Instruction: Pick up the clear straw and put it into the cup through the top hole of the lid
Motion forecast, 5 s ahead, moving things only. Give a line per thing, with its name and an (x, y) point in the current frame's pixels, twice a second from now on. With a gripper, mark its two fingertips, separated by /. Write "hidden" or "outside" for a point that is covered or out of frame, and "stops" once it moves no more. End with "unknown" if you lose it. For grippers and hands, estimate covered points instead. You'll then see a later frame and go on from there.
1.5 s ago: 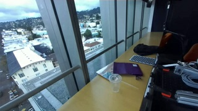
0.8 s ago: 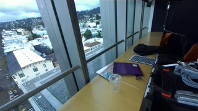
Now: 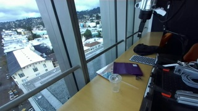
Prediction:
clear plastic cup with lid: (115, 83) (115, 83) (115, 83) (115, 83) (113, 84) (112, 85) stops
gripper: (140, 33)/(139, 37) (136, 50)/(135, 54) (134, 59)/(133, 65) (130, 66)/(129, 71) (125, 71)/(123, 77) (126, 79)/(123, 85) (125, 78)/(121, 84) (125, 80)/(123, 83) (124, 81)/(123, 83) (124, 81)/(123, 82) (124, 81)/(124, 81)

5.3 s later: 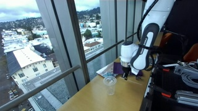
clear straw: (131, 81) (132, 68) (130, 61) (126, 62) (123, 63) (122, 65) (122, 67) (121, 70) (119, 72) (118, 74) (117, 74)
gripper: (126, 79)/(126, 79) (126, 66)/(126, 66) (129, 59)/(129, 59) (122, 62)/(122, 62) (120, 64)/(120, 64) (120, 66)/(120, 66) (119, 71)/(119, 71) (116, 74)/(116, 74) (115, 76)/(115, 76) (114, 78)/(114, 78) (113, 78)/(113, 78)

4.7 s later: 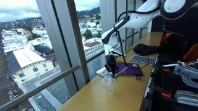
clear straw: (118, 74) (117, 73) (117, 72) (117, 71) (117, 71) (117, 72) (117, 72) (117, 73) (116, 74) (117, 75) (116, 78)
gripper: (114, 78)/(114, 78) (113, 78)/(113, 78) (113, 76)/(113, 76) (113, 75)/(113, 75) (114, 75)/(114, 75) (115, 75)/(114, 75) (115, 76)/(115, 76) (114, 77)/(114, 76) (113, 78)/(113, 78) (115, 78)/(115, 78) (118, 75)/(113, 74)

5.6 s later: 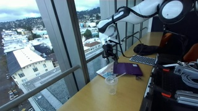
gripper: (117, 64)/(109, 63) (120, 58)/(116, 59) (124, 55)/(125, 58) (129, 56)/(136, 59) (133, 56)/(141, 60) (123, 62)/(131, 66) (117, 64)/(127, 69) (114, 68)/(126, 72) (114, 69)/(126, 72) (116, 70)/(128, 73) (116, 69)/(128, 71)

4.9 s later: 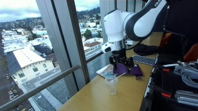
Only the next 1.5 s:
clear straw: (116, 78) (116, 78) (115, 79) (112, 81)
gripper: (116, 69)/(128, 72) (116, 69)/(128, 71) (113, 70)/(124, 73) (107, 66)/(117, 69)

